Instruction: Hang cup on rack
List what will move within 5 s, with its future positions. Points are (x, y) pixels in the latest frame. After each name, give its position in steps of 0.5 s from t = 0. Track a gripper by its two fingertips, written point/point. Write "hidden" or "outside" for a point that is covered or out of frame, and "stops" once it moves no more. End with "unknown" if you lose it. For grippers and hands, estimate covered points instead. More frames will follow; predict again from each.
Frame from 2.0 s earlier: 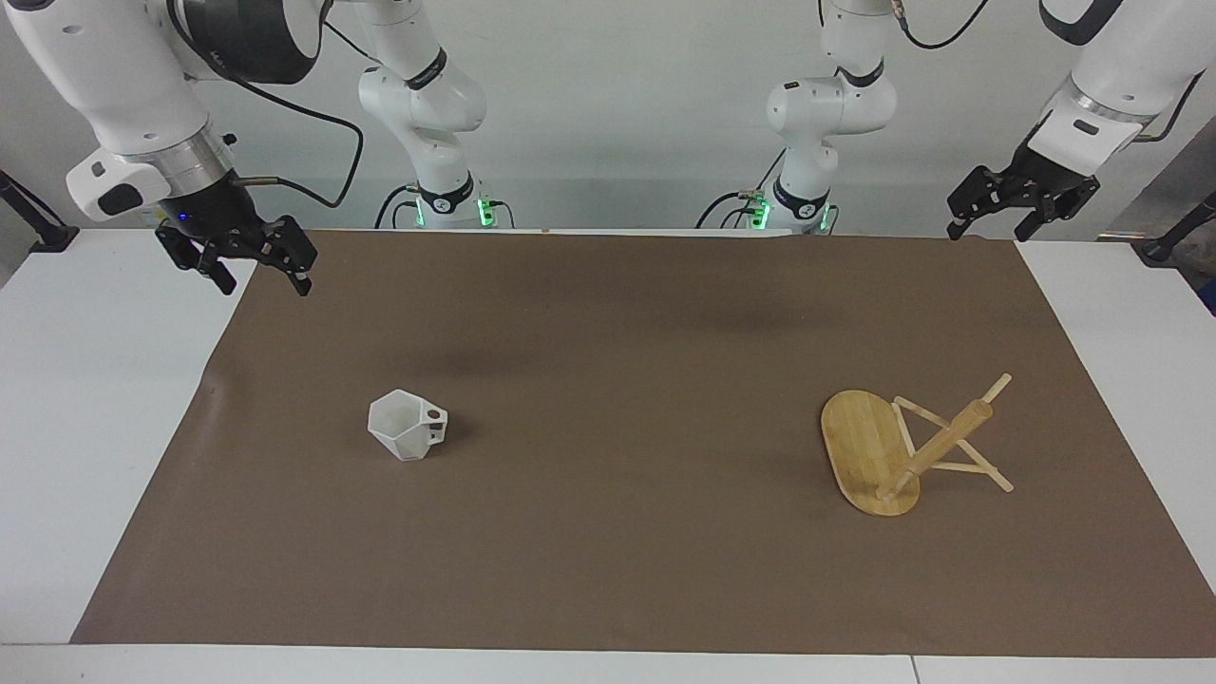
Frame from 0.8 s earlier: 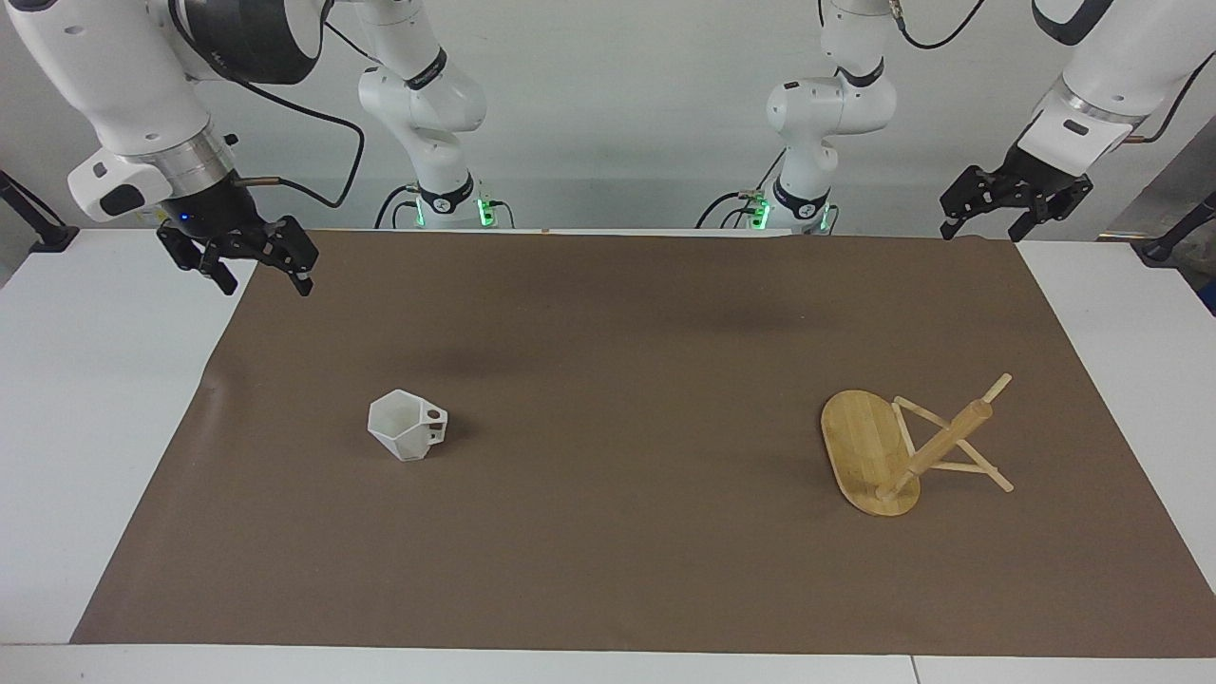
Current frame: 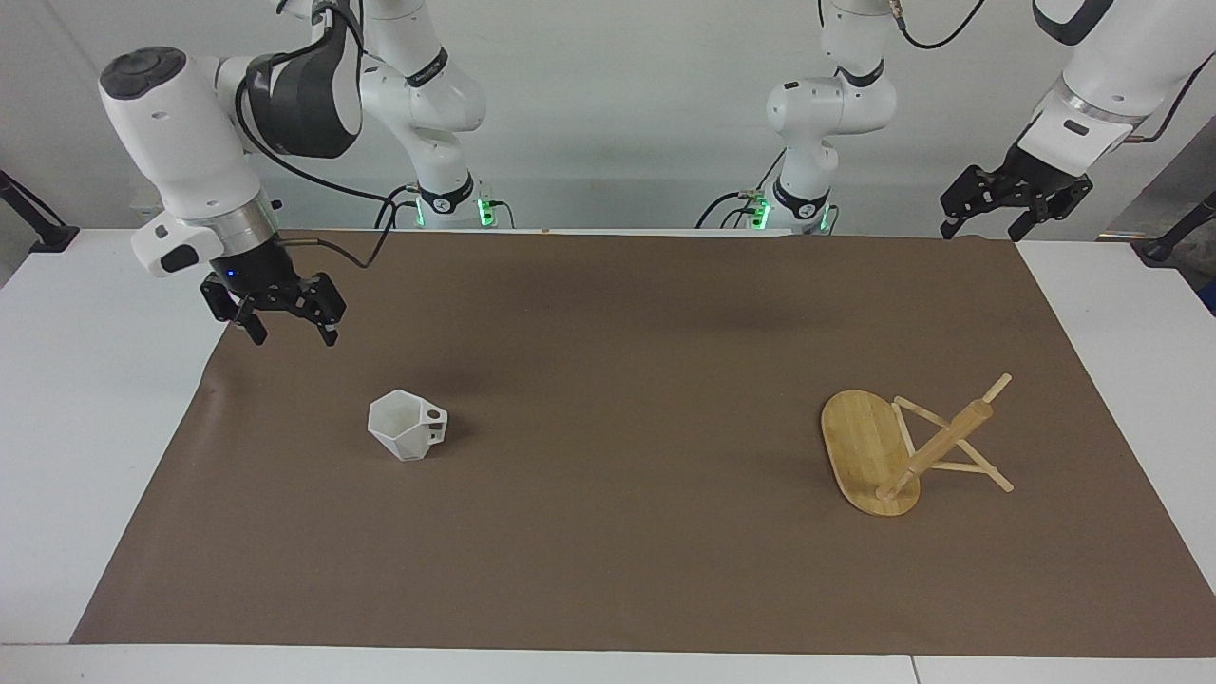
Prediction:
white hexagonal cup: (407, 424) (407, 424) (407, 424) (407, 424) (407, 424) (407, 424) (405, 425) (394, 407) (446, 340) (533, 292) (650, 255)
robot's left gripper: (950, 232)/(1014, 233) (950, 232)/(1013, 233) (943, 231)/(1007, 233) (943, 231)/(1007, 232) (944, 230)/(1008, 232) (946, 231)/(1011, 233) (949, 233)/(1013, 234) (947, 235)/(1012, 237) (948, 237)/(1013, 238) (948, 246)/(1017, 255) (926, 235)/(992, 267)
robot's right gripper: (263, 340)/(329, 341) (308, 390)/(368, 390) (325, 406)/(383, 406) (333, 414)/(389, 414) (339, 419)/(393, 420) (346, 427)/(395, 428) (364, 431)/(382, 431) (367, 416)/(369, 416) (404, 350)/(407, 349) (546, 291)/(548, 290) (635, 271)/(637, 270)

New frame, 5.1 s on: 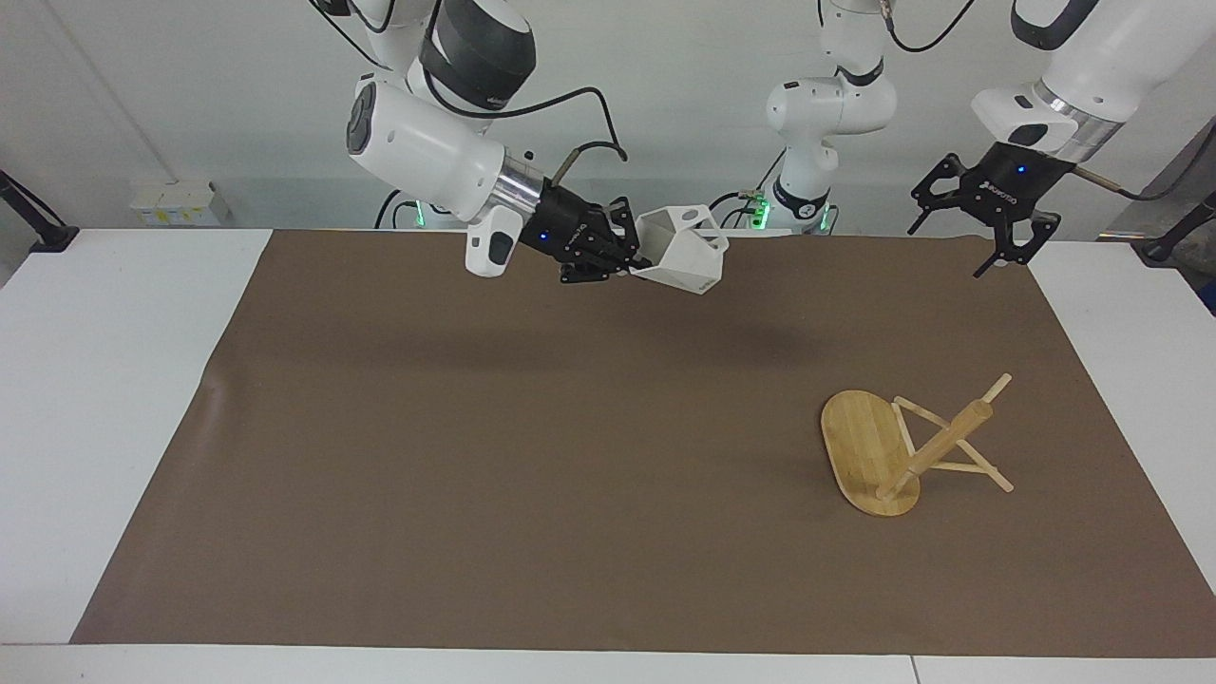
white hexagonal cup: (678, 249) (726, 243) (758, 240) (785, 240) stops
robot's left gripper: (919, 232)/(981, 269) (888, 229)/(940, 274) (854, 254)/(905, 296) (843, 240)/(886, 285) (819, 228)/(857, 276) (818, 228)/(856, 276) (813, 245)/(849, 297) (800, 233)/(829, 287) (796, 235)/(823, 285) stops
robot's right gripper: (647, 273)/(648, 271) (708, 263)/(710, 261) (737, 262)/(739, 260) (753, 260)/(755, 259) stops

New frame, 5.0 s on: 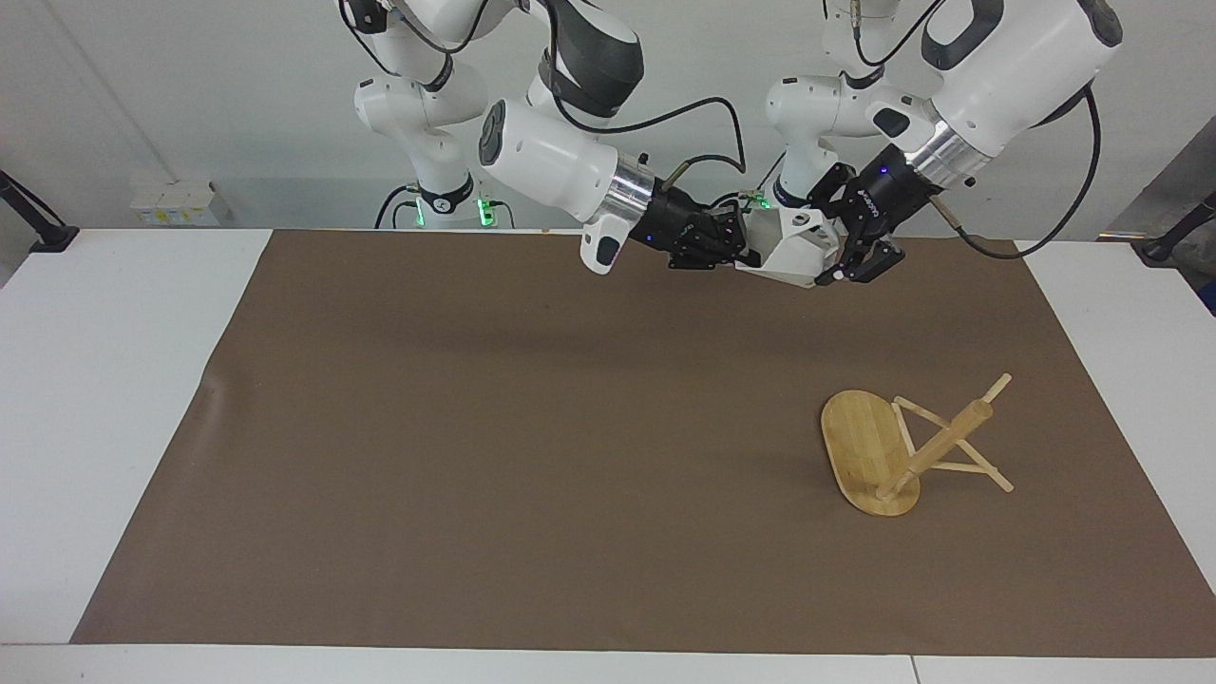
white hexagonal cup: (788, 247) (783, 241) (782, 244) (792, 256) (809, 287) (819, 316) (823, 373) (833, 394) (846, 399) (850, 399) (857, 401)
robot's left gripper: (800, 239)/(821, 280) (796, 231)/(815, 271) (800, 228)/(820, 268) (813, 230)/(836, 269) (818, 259)/(850, 294) (815, 284)/(855, 309) (813, 339)/(855, 358) (810, 361)/(854, 375) (818, 368)/(862, 378) stops
robot's right gripper: (756, 264)/(758, 262) (745, 274)/(767, 259) (717, 286)/(765, 249) (665, 307)/(721, 267) (542, 344)/(602, 317) (345, 392)/(415, 367) (277, 377)/(348, 368) (266, 344)/(337, 341) (274, 325)/(345, 323) (265, 323)/(335, 323) (242, 327)/(313, 329)

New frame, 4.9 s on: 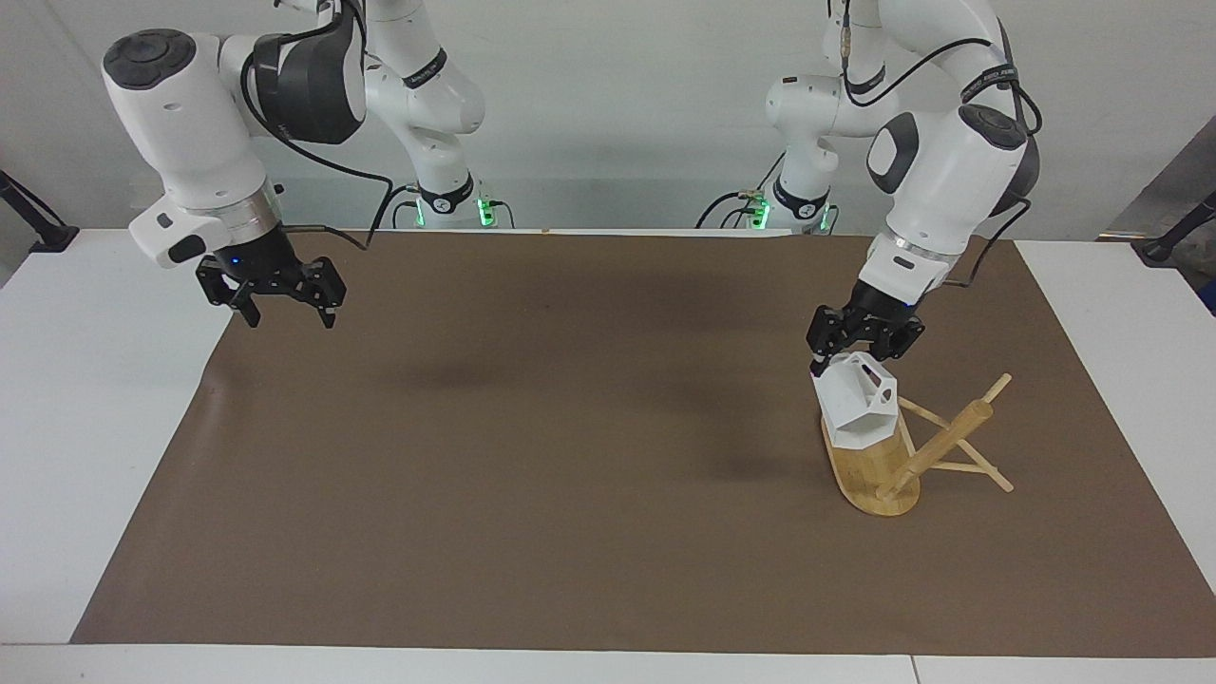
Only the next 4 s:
white hexagonal cup: (857, 401) (857, 401) (876, 415) (887, 420) (894, 419) (894, 422) (905, 437) stops
robot's left gripper: (818, 372)/(858, 374) (831, 378)/(869, 379) (838, 391)/(873, 390) (845, 393)/(877, 391) (853, 393)/(884, 390) (851, 371)/(892, 369) (875, 338)/(928, 340) (908, 297)/(970, 301) (937, 245)/(1006, 248)
robot's right gripper: (253, 324)/(323, 326) (208, 331)/(280, 336) (164, 259)/(242, 268) (159, 247)/(237, 256) (190, 256)/(268, 261) (216, 257)/(292, 256) (213, 255)/(290, 255) (243, 256)/(316, 257) (257, 264)/(328, 265)

